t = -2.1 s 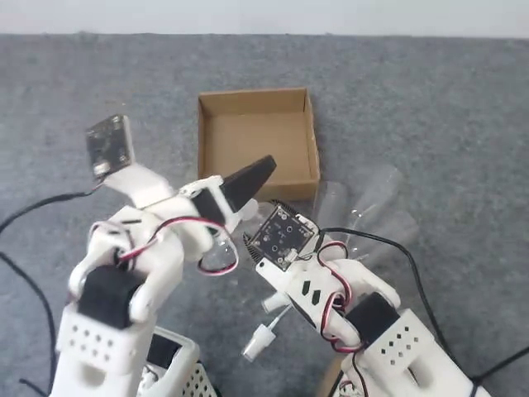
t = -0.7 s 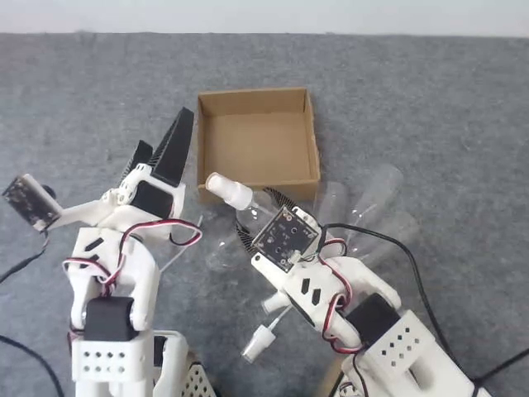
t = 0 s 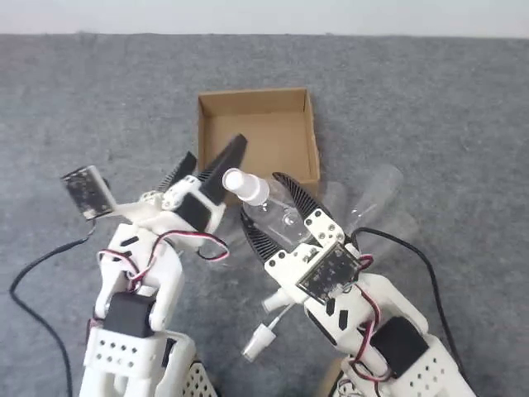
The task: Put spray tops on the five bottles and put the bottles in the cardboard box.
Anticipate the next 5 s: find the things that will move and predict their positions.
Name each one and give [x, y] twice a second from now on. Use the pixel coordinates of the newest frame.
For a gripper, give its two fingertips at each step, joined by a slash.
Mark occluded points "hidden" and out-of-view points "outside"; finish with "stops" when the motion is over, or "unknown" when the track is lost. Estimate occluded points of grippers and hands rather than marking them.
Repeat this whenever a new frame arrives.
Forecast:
clear bottle with spray top: [270, 210] [274, 216] [276, 215] [279, 215] [279, 211] [279, 206] [279, 201] [244, 160] [216, 124] [220, 114] [224, 104]
left gripper: [190, 152]/[242, 136] [217, 175]/[273, 168] [179, 174]/[233, 158] [140, 173]/[193, 149] [132, 179]/[172, 160] [132, 188]/[156, 177] [132, 196]/[140, 194] [130, 198]/[137, 196] stops
right gripper: [241, 207]/[274, 173] [246, 222]/[275, 181] [250, 219]/[278, 185] [255, 216]/[281, 188] [255, 211]/[282, 184] [254, 205]/[282, 177] [254, 200]/[282, 171] [222, 161]/[249, 136] [197, 126]/[224, 106] [198, 113]/[229, 96] [198, 99]/[233, 86]

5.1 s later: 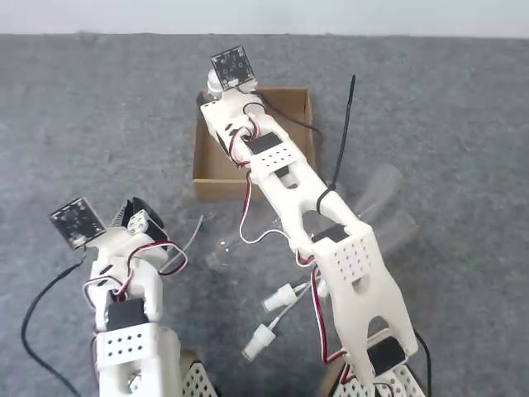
left gripper: [128, 200]/[136, 198] [128, 200]/[136, 198] [128, 200]/[136, 198] [128, 200]/[136, 198] [128, 200]/[136, 198] [128, 200]/[136, 198] [128, 200]/[136, 198] [118, 201]/[125, 198] [105, 203]/[112, 199] [92, 204]/[98, 200] [80, 206]/[87, 202]
right gripper: [198, 97]/[234, 84] [201, 91]/[238, 82] [201, 91]/[245, 82] [205, 102]/[247, 89] [208, 113]/[248, 97] [213, 127]/[252, 108] [219, 146]/[258, 125] [223, 180]/[251, 154] [227, 219]/[241, 186] [231, 257]/[231, 219] [236, 262]/[230, 226]

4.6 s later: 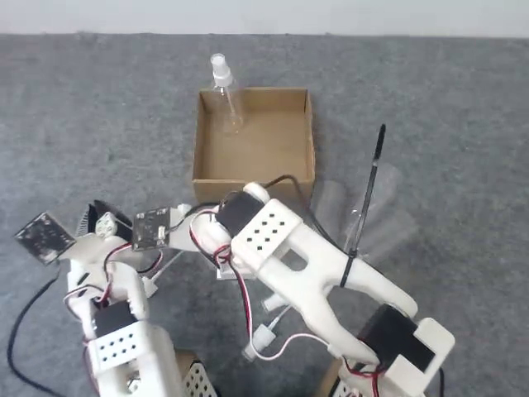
clear plastic bottle: [241, 241] [241, 241] [241, 241] hidden hidden hidden hidden [355, 170] [399, 164] [411, 164] [414, 165]
left gripper: [89, 204]/[96, 200] [78, 207]/[84, 202] [66, 209]/[73, 205] [64, 209]/[70, 205] [64, 209]/[70, 205] [77, 205]/[84, 201] [99, 197]/[106, 193] [122, 189]/[128, 186] [172, 203]/[198, 209] [226, 239]/[251, 254] [246, 257]/[268, 277]
right gripper: [231, 265]/[229, 225] [237, 261]/[231, 226] [242, 257]/[233, 228] [242, 248]/[242, 221] [241, 237]/[253, 212] [262, 219]/[284, 197] [297, 194]/[328, 177] [332, 170]/[372, 158] [376, 157]/[418, 157] [388, 155]/[430, 158] [390, 155]/[433, 159]

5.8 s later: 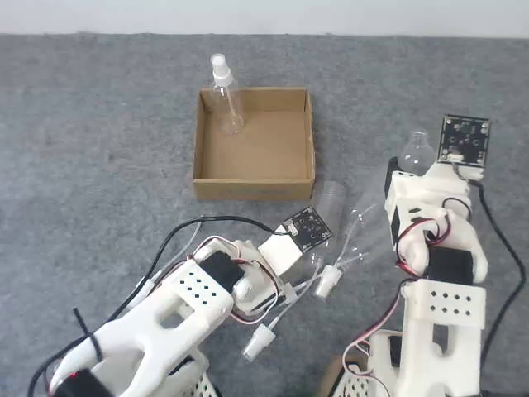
clear plastic bottle: [327, 221] [326, 219] [325, 218] [323, 217] [320, 212] stops
white spray top with tube: [298, 289] [295, 286] [293, 282] [291, 279] [266, 255] [229, 225] [177, 184] [137, 181] [128, 198] [119, 207] [120, 207]
white spray top with tube: [273, 326] [275, 327] [277, 328] [279, 329] [263, 327] [257, 326] [264, 325] stops
left gripper: [263, 278]/[281, 304] [266, 280]/[281, 301] [269, 283]/[280, 297] [273, 285]/[280, 294] [247, 263]/[255, 272] [211, 237]/[221, 244] [160, 207]/[171, 210] [128, 203]/[141, 202] [129, 212]/[138, 205] [126, 217]/[130, 201] [125, 224]/[127, 197]

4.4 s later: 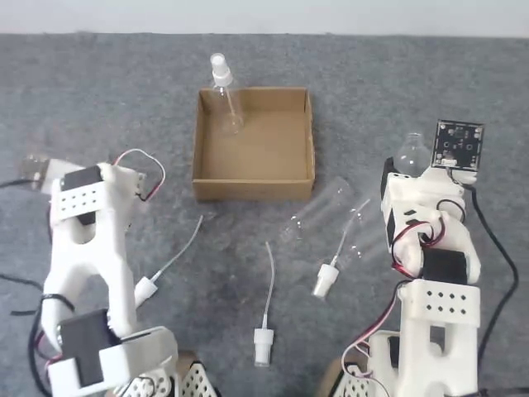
clear plastic bottle: [412, 169] [412, 169] [406, 169] [344, 176] [296, 209] [274, 227] [269, 231] [269, 231] [273, 232] [280, 230] [285, 227]
white spray top with tube: [119, 207] [117, 207] [132, 209] stops
left gripper: [126, 215]/[131, 202] [126, 223]/[127, 197] [125, 227]/[127, 195] [119, 223]/[126, 194] [129, 216]/[144, 189] [152, 214]/[171, 188] [198, 224]/[218, 197] [229, 239]/[247, 215] [246, 248]/[261, 225] [258, 254]/[270, 229] [263, 255]/[274, 229]
right gripper: [388, 158]/[431, 161] [388, 158]/[431, 161] [382, 158]/[425, 160] [319, 177]/[359, 164] [271, 217]/[305, 191] [250, 237]/[280, 207] [244, 241]/[274, 210] [244, 242]/[274, 211] [249, 244]/[278, 211] [257, 240]/[286, 208] [263, 235]/[291, 204]

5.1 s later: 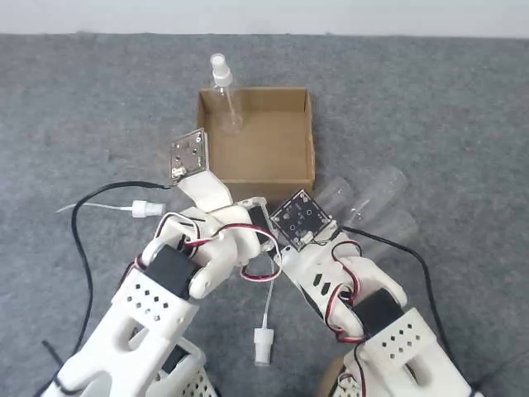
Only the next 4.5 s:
clear plastic bottle: [286, 227] [292, 224] [298, 222] stops
white spray top with tube: [132, 209] [132, 209] [132, 209] [132, 209] [132, 209] [132, 209] [132, 209] [128, 206] [121, 200] [115, 196]
left gripper: [264, 255]/[275, 229] [192, 232]/[216, 220] [126, 213]/[160, 215] [118, 209]/[149, 227] [123, 200]/[145, 227] [130, 193]/[146, 223] [140, 197]/[151, 224] [139, 196]/[147, 219] [129, 191]/[138, 208] [122, 187]/[131, 200]
right gripper: [264, 234]/[293, 203] [268, 227]/[298, 199] [272, 221]/[303, 195] stops

